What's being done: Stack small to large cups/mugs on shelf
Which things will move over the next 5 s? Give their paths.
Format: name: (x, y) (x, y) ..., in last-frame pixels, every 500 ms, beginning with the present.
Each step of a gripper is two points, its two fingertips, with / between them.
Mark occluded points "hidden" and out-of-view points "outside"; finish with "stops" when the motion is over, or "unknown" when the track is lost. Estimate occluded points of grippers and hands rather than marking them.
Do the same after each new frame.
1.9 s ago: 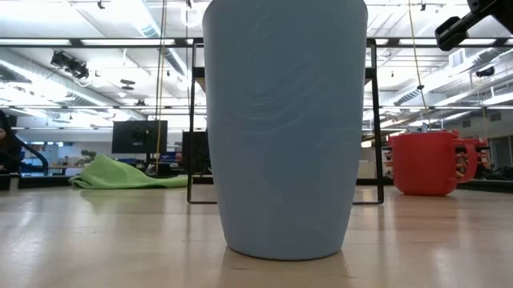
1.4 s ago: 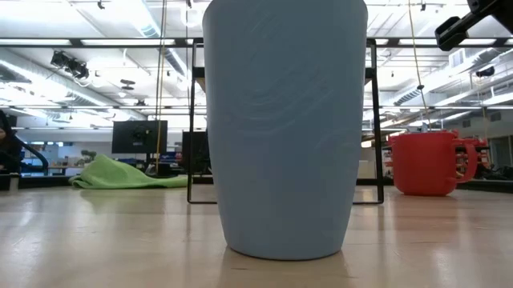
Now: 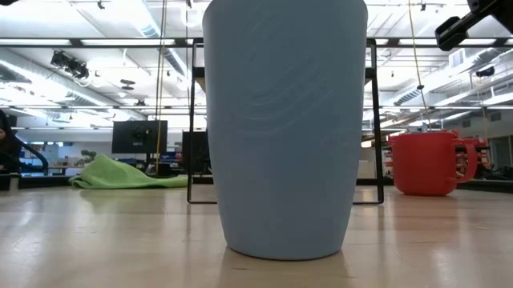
pink ceramic mug: hidden hidden hidden hidden hidden hidden (5, 124) (24, 70) (76, 31) (139, 25) (192, 12)
robot's left gripper: outside outside outside outside outside outside outside outside outside (124, 17)/(125, 17) (169, 1)/(169, 1)

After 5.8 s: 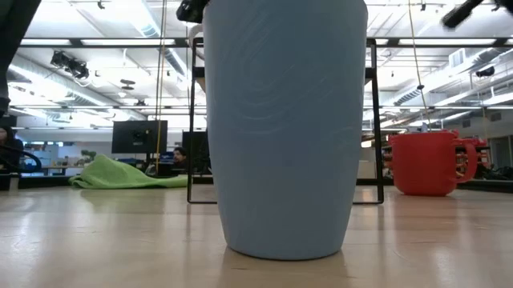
robot's left gripper: (222, 33)/(222, 33) (231, 22)/(231, 21) (243, 35)/(244, 35) (249, 39)/(250, 38) (254, 40)/(255, 38) (258, 32)/(262, 27) (260, 38)/(264, 33) (260, 44)/(265, 37) (260, 47)/(265, 40) (254, 44)/(260, 36) (228, 50)/(233, 45)
robot's right gripper: outside (412, 16)/(411, 18) (392, 38)/(392, 39) (356, 36)/(356, 39) (342, 45)/(342, 47) (334, 44)/(334, 46) (328, 38)/(328, 40) (318, 44)/(319, 48) (318, 43)/(318, 48) (318, 43)/(319, 48) (325, 54)/(326, 59)

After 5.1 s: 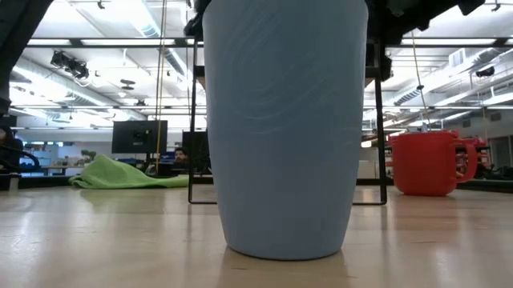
robot's left gripper: (219, 60)/(223, 56) (204, 75)/(207, 72) (222, 82)/(225, 79) (228, 73)/(231, 69) (232, 66)/(235, 61) (237, 74)/(240, 69) (249, 67)/(253, 62) (254, 63)/(257, 58) (256, 61)/(259, 56) (249, 67)/(252, 63) (254, 57)/(256, 53)
robot's right gripper: (330, 57)/(331, 62) (326, 60)/(328, 65) (317, 62)/(317, 64) (311, 62)/(311, 63) (316, 60)/(316, 61) (323, 66)/(323, 66) (311, 68)/(311, 69) (310, 59)/(310, 60) (317, 58)/(317, 58) (316, 68)/(316, 69) (313, 57)/(313, 58)

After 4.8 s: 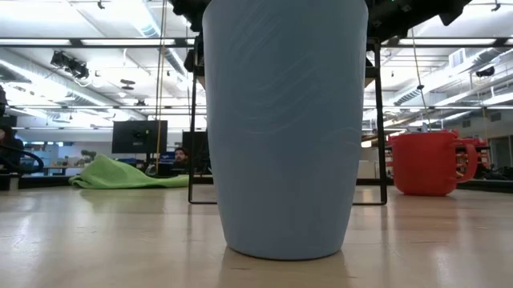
robot's left gripper: (252, 60)/(255, 55) (254, 61)/(256, 57) (247, 68)/(250, 65) (183, 59)/(185, 58) (138, 50)/(139, 48) (105, 26)/(106, 24) (73, 48)/(75, 46) (40, 37)/(41, 33) (101, 23)/(103, 4) (162, 67)/(169, 48) (193, 73)/(201, 55)
robot's right gripper: (312, 61)/(312, 61) (317, 50)/(317, 51) (318, 54)/(318, 55) (355, 19)/(355, 20) outside outside outside outside/(394, 23) (389, 16)/(404, 38) (398, 24)/(412, 45) (402, 26)/(416, 47)

